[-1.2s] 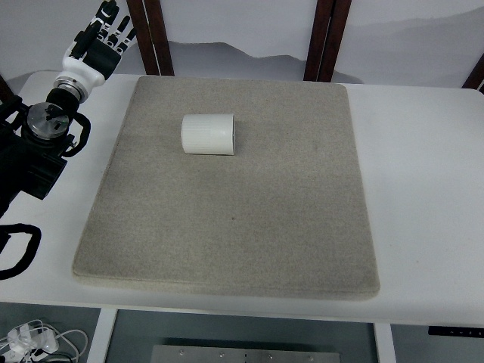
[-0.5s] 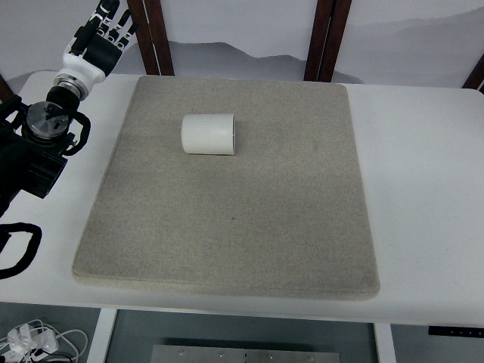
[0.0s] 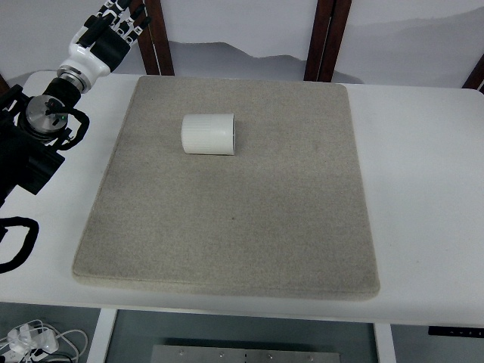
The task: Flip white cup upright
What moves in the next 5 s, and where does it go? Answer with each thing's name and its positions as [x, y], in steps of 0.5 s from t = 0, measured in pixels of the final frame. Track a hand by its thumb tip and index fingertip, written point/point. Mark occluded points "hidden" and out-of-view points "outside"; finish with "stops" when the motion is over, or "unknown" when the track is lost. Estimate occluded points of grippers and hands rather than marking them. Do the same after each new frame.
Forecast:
white cup: [208, 135] [208, 135] [208, 135] [208, 135] [208, 135] [210, 132] [222, 118] [233, 104] [236, 81] [226, 90] [215, 100]
black and white robot hand: [111, 17]/[116, 0] [169, 52]/[173, 12] [194, 100]/[211, 47] [198, 135]/[227, 86] [210, 145]/[239, 98] [217, 151]/[246, 107] [229, 132]/[252, 90] [240, 112]/[258, 72] [240, 84]/[253, 42] [228, 92]/[236, 52] [216, 101]/[219, 62]

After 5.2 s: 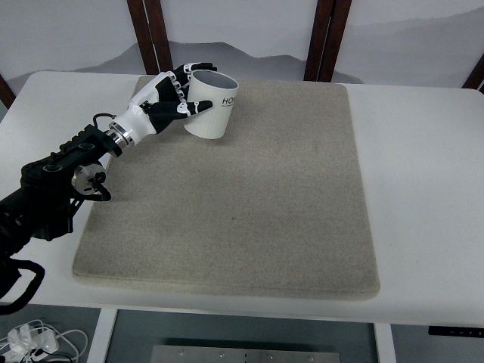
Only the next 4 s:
white cup: [211, 104] [215, 114] [219, 125] [213, 133] [207, 141] stops
black and white robot hand: [211, 104]/[212, 66] [216, 115]/[216, 76] [222, 125]/[221, 85] [213, 107]/[210, 61] [204, 89]/[198, 36] [151, 24]/[134, 2] [66, 9]/[59, 0] [94, 31]/[94, 7] [114, 35]/[125, 14]

